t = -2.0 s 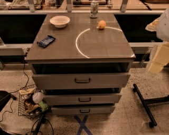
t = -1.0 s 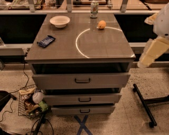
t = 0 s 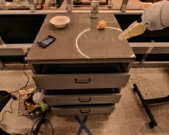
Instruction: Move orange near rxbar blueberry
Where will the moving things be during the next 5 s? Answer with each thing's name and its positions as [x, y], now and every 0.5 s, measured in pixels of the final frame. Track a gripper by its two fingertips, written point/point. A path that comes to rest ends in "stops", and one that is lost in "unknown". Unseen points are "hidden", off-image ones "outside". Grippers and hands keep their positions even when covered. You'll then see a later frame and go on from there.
orange: [102, 25] [102, 25] [102, 25] [102, 25] [102, 25] [102, 25] [102, 25] [102, 25] [102, 24] [100, 24] [97, 25]
robot gripper: [120, 37]/[140, 4] [116, 34]/[138, 4] [112, 31]/[136, 4] [104, 30]/[125, 11] [100, 31]/[119, 16] [96, 30]/[115, 18] [94, 29]/[112, 18] [92, 29]/[109, 19] [91, 30]/[106, 20] [90, 29]/[102, 21] [92, 27]/[97, 23]

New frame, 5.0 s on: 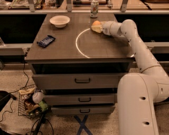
orange: [97, 25] [96, 25] [95, 25] [94, 19] [92, 13] [91, 11] [89, 13] [84, 19] [76, 28] [67, 32] [62, 36]
robot gripper: [92, 27]/[97, 23] [91, 28]/[97, 23] [91, 28]/[96, 23] [89, 22]/[95, 17] [88, 17]/[93, 11] [87, 16]/[92, 9] [84, 18]/[90, 10] [80, 25]/[85, 16] [72, 34]/[76, 25] [64, 38]/[68, 28] [59, 42]/[62, 32]

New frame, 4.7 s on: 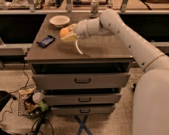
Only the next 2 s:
orange: [64, 33] [60, 37] [56, 41] [54, 42] [52, 44]
robot gripper: [62, 39]/[65, 30] [57, 43]/[60, 34] [53, 47]/[56, 38] [51, 48]/[55, 39] [50, 49]/[53, 40]

